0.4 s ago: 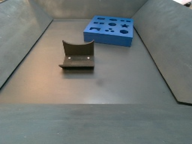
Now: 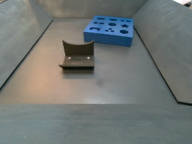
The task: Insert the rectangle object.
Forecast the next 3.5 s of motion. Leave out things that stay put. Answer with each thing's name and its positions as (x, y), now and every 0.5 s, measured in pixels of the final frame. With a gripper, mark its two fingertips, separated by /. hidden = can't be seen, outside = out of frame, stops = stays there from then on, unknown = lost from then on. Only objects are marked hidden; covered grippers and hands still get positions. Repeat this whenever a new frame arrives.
light blue rectangular block: hidden hidden hidden hidden (103, 1) (104, 5) (103, 8) (100, 10)
robot gripper: outside outside outside outside outside outside (103, 5)/(103, 3) (99, 8)/(101, 7)

